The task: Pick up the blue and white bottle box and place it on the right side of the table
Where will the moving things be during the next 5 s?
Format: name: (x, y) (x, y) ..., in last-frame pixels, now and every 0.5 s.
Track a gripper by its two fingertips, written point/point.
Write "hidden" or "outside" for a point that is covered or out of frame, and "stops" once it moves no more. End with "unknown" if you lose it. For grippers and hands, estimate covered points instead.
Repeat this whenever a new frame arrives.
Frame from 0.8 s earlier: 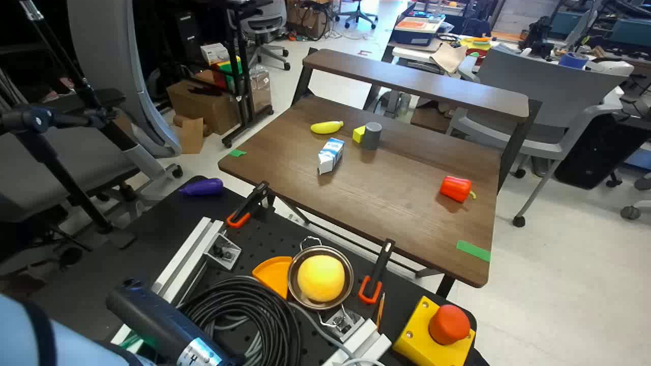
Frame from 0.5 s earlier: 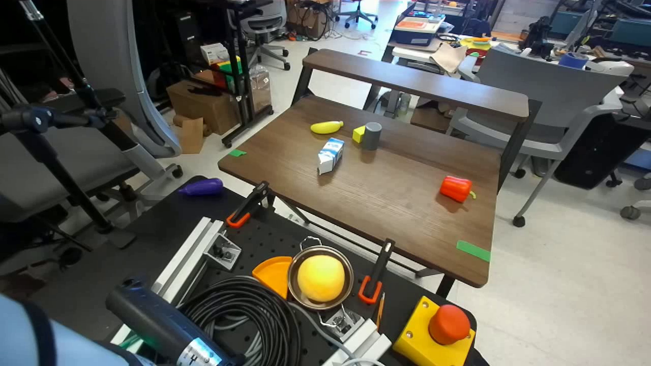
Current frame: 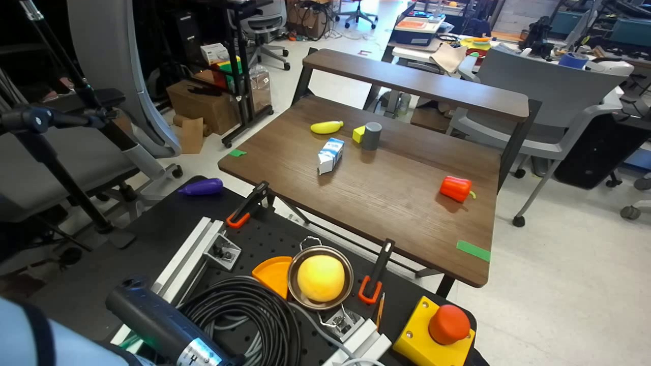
blue and white carton: (331, 156) (331, 156) (331, 156) (331, 156) (331, 156) (328, 154) (325, 152) (323, 149) (325, 126) (328, 102) (362, 95)
gripper: outside outside (341, 28)/(311, 5) (353, 89)/(331, 65) (352, 141)/(337, 116) (336, 152)/(320, 130) (337, 160)/(320, 139) (336, 161)/(325, 149) (326, 152)/(317, 143) (336, 114)/(327, 104) (377, 109)/(373, 97)

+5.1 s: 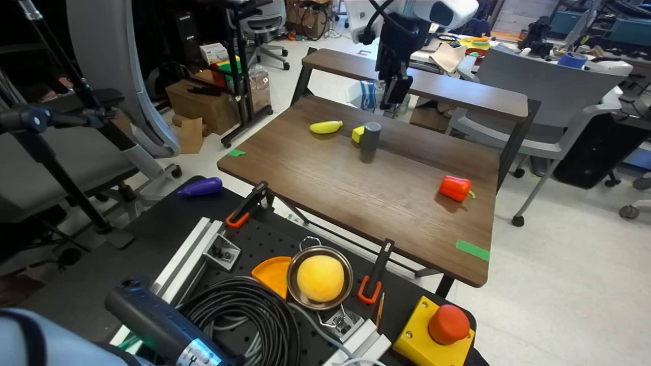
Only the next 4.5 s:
blue and white carton: (369, 96) (409, 106) (430, 119) (424, 123) (419, 127) (417, 133) (414, 140) stops
gripper: (384, 110)/(380, 98) (426, 124)/(427, 112) (440, 138)/(444, 128) (428, 134)/(433, 125) (420, 143)/(425, 136) (416, 152)/(421, 146) (416, 156)/(420, 150) (415, 156)/(422, 145) (410, 151)/(416, 136) (412, 108)/(416, 88)

